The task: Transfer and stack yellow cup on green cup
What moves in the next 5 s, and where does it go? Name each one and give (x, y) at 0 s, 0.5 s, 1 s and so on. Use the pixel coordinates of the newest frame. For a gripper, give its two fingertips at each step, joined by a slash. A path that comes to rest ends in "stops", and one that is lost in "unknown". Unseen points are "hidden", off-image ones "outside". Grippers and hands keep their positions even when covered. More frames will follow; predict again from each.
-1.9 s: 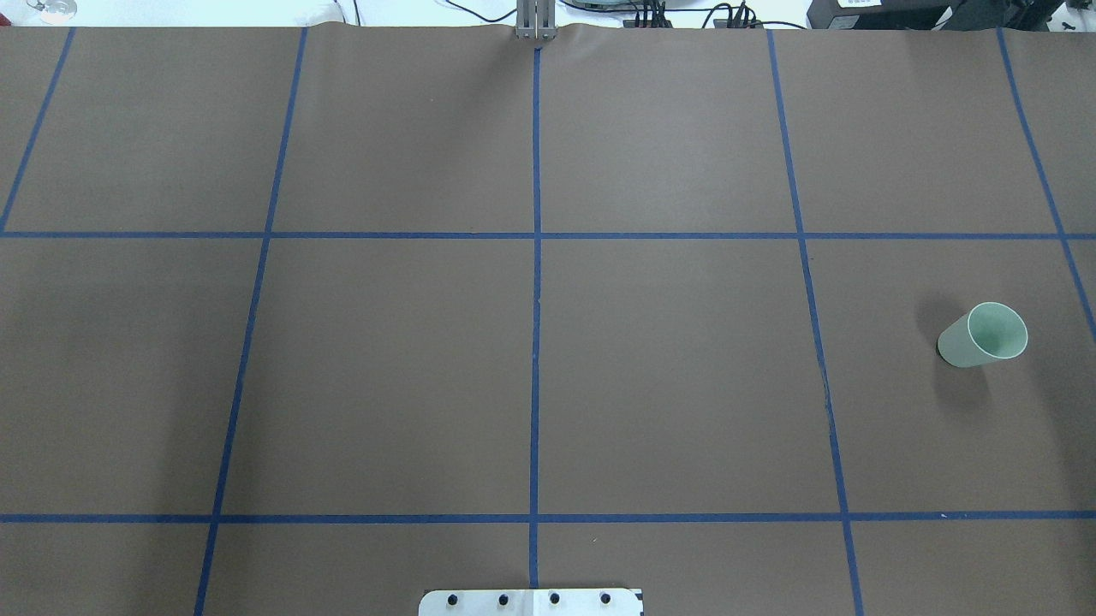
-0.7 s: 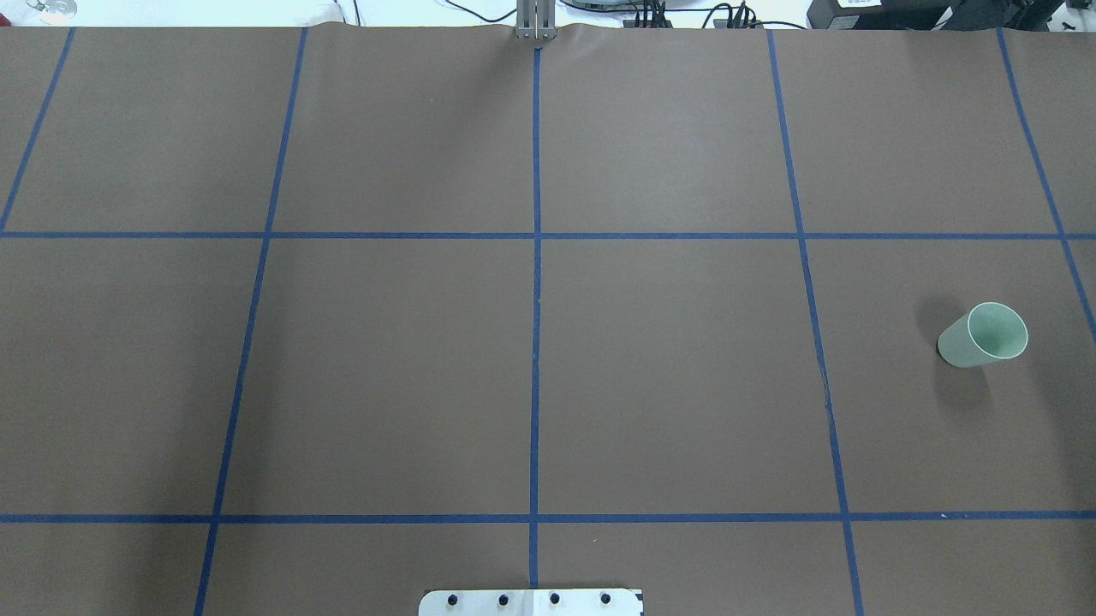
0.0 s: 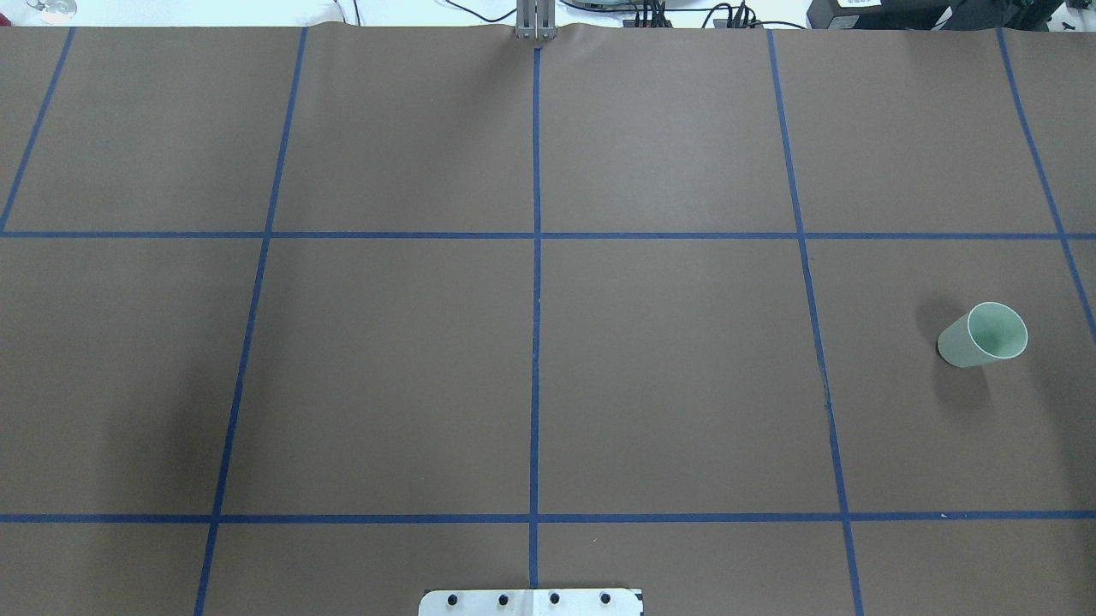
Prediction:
robot's left gripper: outside outside/(19, 261) outside outside outside outside outside outside outside outside outside

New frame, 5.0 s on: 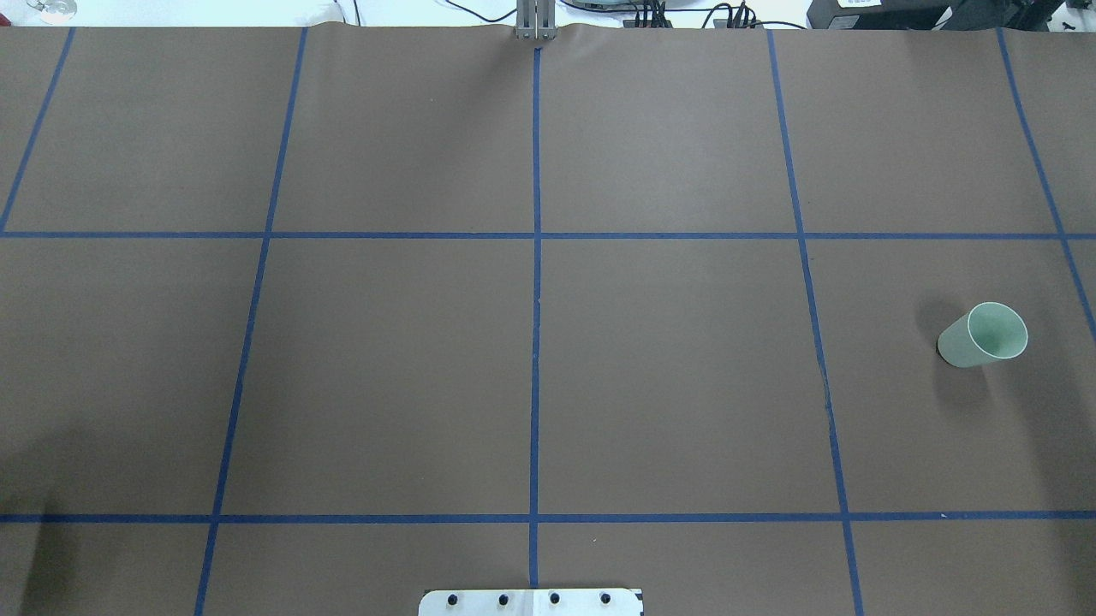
yellow cup: hidden hidden hidden hidden hidden hidden (340, 178) (511, 196) (578, 200) (586, 212) (588, 235)
robot's left gripper: outside outside outside outside outside (103, 223)/(151, 197) (333, 180)/(385, 178) (520, 204)/(565, 223) (573, 190)/(613, 223) (578, 198)/(614, 236) (573, 216)/(608, 254)
robot's right gripper: outside outside outside outside outside outside outside outside (844, 189)/(900, 174) (659, 215)/(719, 202) (621, 217)/(674, 210)

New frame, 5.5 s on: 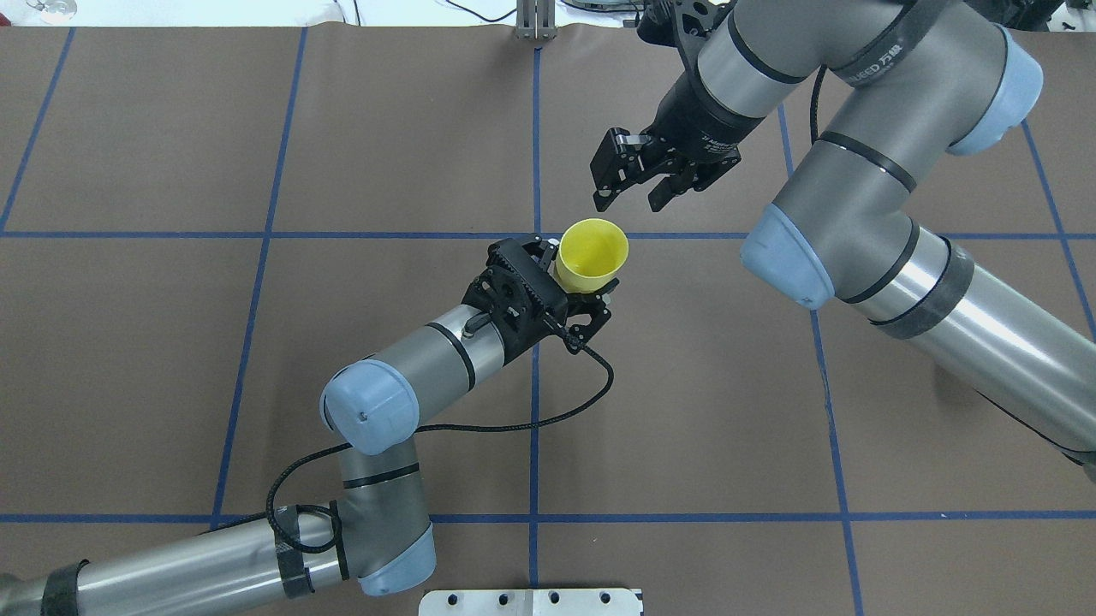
yellow cup: (589, 258) (596, 259) (602, 256) (605, 254) (606, 249) (608, 244) (623, 233) (638, 221) (766, 186) (918, 222) (1060, 286)
robot's left gripper: (583, 241)/(618, 280) (594, 241)/(630, 280) (598, 239)/(634, 279) (596, 235)/(633, 275) (599, 228)/(638, 267) (601, 227)/(640, 267) (602, 229)/(643, 272) (599, 230)/(653, 287) (587, 223)/(643, 278) (534, 181)/(596, 217) (516, 174)/(579, 200)
robot's right gripper: (604, 204)/(655, 204) (602, 203)/(650, 204) (600, 211)/(648, 211) (611, 224)/(658, 224) (610, 239)/(657, 238) (615, 249)/(648, 248) (624, 247)/(641, 247) (655, 225)/(658, 226) (782, 181)/(785, 182) (988, 224)/(991, 225) outside

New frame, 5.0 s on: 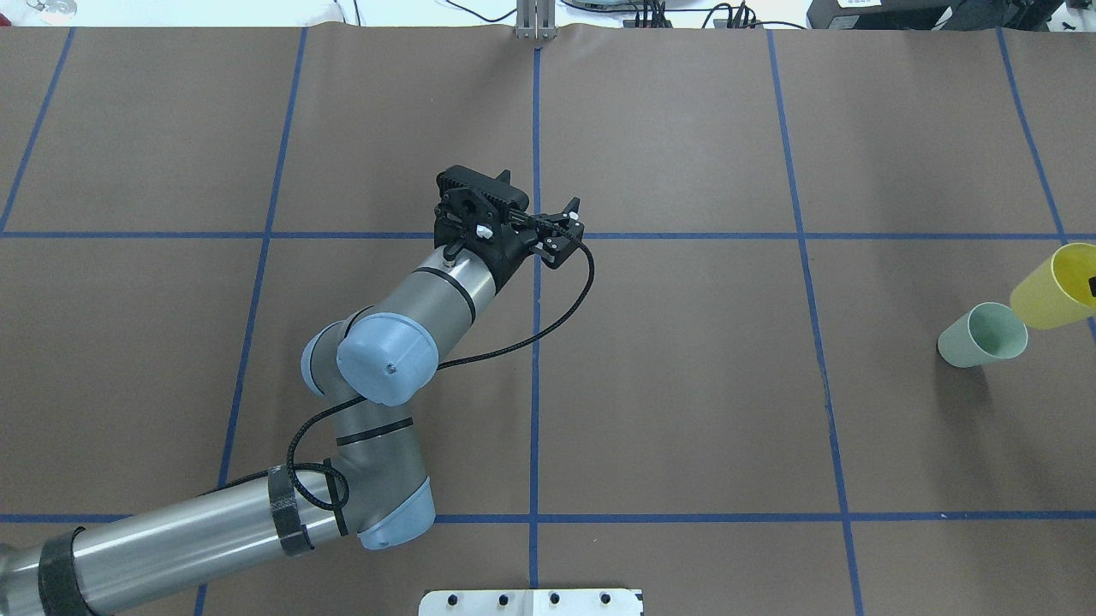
yellow cup: (1060, 286) (1052, 290) (1029, 302) (1023, 308) (1022, 312) (1010, 320) (993, 330) stops
robot's left gripper: (516, 174)/(579, 200) (519, 176)/(583, 200) (521, 176)/(585, 200) (523, 176)/(587, 199) (525, 176)/(589, 199) (526, 175)/(591, 198) (512, 165)/(576, 185) (358, 113)/(418, 127) (179, 79)/(246, 101) outside/(57, 102) outside
robot's right gripper: outside outside (1072, 307)/(1075, 307) (1065, 313)/(1067, 313) (1064, 315)/(1067, 315) (1064, 317)/(1068, 318) (1043, 311)/(1086, 311) (1054, 257)/outside (1071, 179)/outside outside outside

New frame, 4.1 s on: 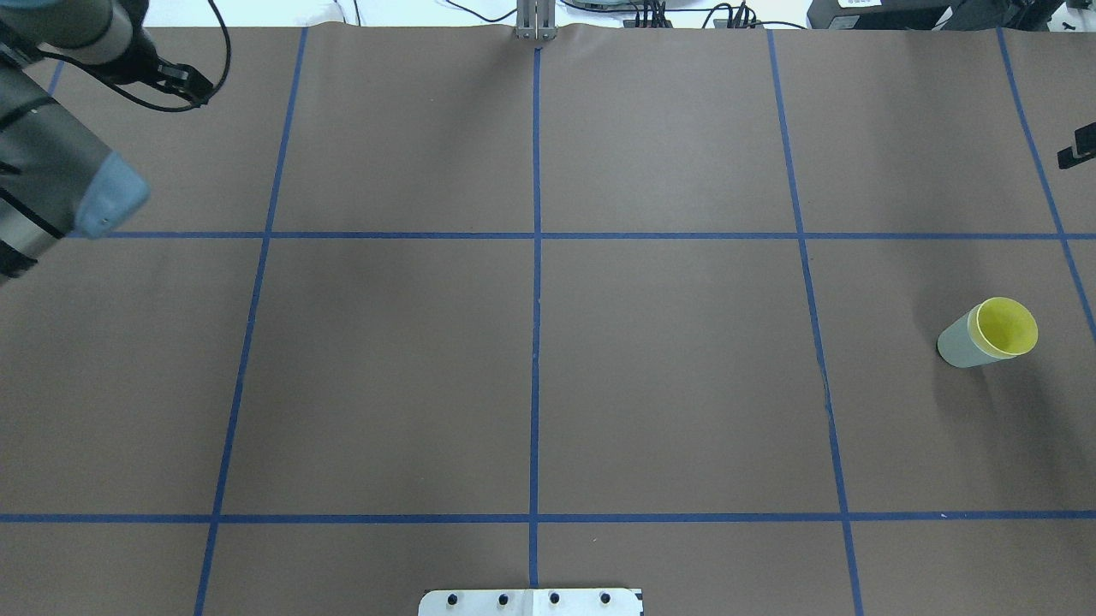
robot's left gripper: (129, 74)/(198, 96) outside outside outside outside outside outside outside outside outside outside
robot's right gripper: (1082, 163)/outside outside outside outside outside outside outside outside outside outside outside

